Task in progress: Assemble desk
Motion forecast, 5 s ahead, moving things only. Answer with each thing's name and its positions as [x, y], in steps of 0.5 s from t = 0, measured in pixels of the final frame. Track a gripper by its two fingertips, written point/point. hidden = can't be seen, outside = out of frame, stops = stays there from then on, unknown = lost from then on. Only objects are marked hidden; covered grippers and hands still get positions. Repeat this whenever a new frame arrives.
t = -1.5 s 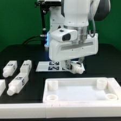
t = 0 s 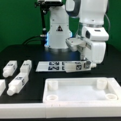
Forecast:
white table leg: [79, 67] [76, 68] [73, 69] [73, 71] stops
gripper: [86, 67]/[84, 65] [83, 68]/[79, 66] [80, 68]/[74, 66] [82, 68]/[71, 64] [79, 66]/[71, 60] [78, 66]/[74, 60] [69, 65]/[79, 61] [68, 64]/[81, 62] [67, 61]/[84, 64] [67, 62]/[85, 65] [60, 62]/[76, 65]

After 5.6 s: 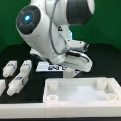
white table leg: [73, 71] [73, 71] [73, 71] [73, 71] [73, 71] [79, 65] [83, 59] [90, 57] [98, 55] [104, 56] [108, 60]
gripper: [62, 65]/[77, 69] [63, 65]/[77, 68] [62, 65]/[75, 69] [62, 68]/[75, 73] [65, 69]/[73, 72] [72, 63]/[79, 65] [78, 55]/[86, 56] [84, 42]/[94, 42] [88, 42]/[98, 41] [95, 45]/[106, 44] [103, 49]/[114, 48]

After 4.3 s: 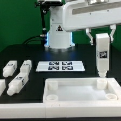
white table leg: [103, 54] [106, 59] [110, 63] [112, 67] [113, 72] [114, 75] [114, 78] stops
gripper: [96, 44]/[106, 43] [101, 49]/[111, 48] [103, 50]/[113, 49] [104, 56]/[115, 56] [106, 60]/[116, 60] [108, 63]/[118, 62] [107, 66]/[118, 66] [104, 66]/outside [106, 64]/outside [109, 64]/outside [111, 63]/outside

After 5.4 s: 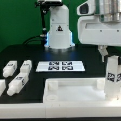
gripper: [108, 62]/[118, 64] [109, 62]/[115, 64] [111, 61]/[114, 64] [105, 61]/outside [103, 67]/outside [108, 67]/[120, 67] [109, 66]/[118, 68] [112, 66]/[117, 69] [107, 66]/[120, 70] [98, 69]/outside [100, 70]/outside

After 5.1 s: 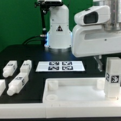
gripper: [102, 70]/outside [107, 68]/[118, 69] [110, 67]/[119, 70] [112, 68]/[117, 71] [105, 70]/outside [98, 72]/outside [106, 73]/[117, 73] [106, 72]/[116, 74] [106, 71]/[112, 74] [108, 70]/[109, 74] [108, 66]/outside

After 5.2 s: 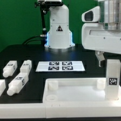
white table leg: [113, 80] [113, 80] [112, 80] [111, 80] [111, 80] [112, 80] [112, 80] [112, 80] [112, 80] [112, 80] [110, 80]
white square tabletop: [81, 92] [81, 92] [81, 92] [81, 92] [81, 92] [81, 92] [81, 92] [81, 92] [81, 92] [81, 92] [78, 87]
gripper: [105, 67]/outside [98, 70]/outside [106, 70]/[117, 71] [106, 69]/[113, 71] [108, 69]/[111, 72] [114, 69]/[112, 73] [109, 68]/outside [102, 71]/outside [108, 72]/[120, 74] [111, 71]/[116, 75] [113, 71]/[112, 75]

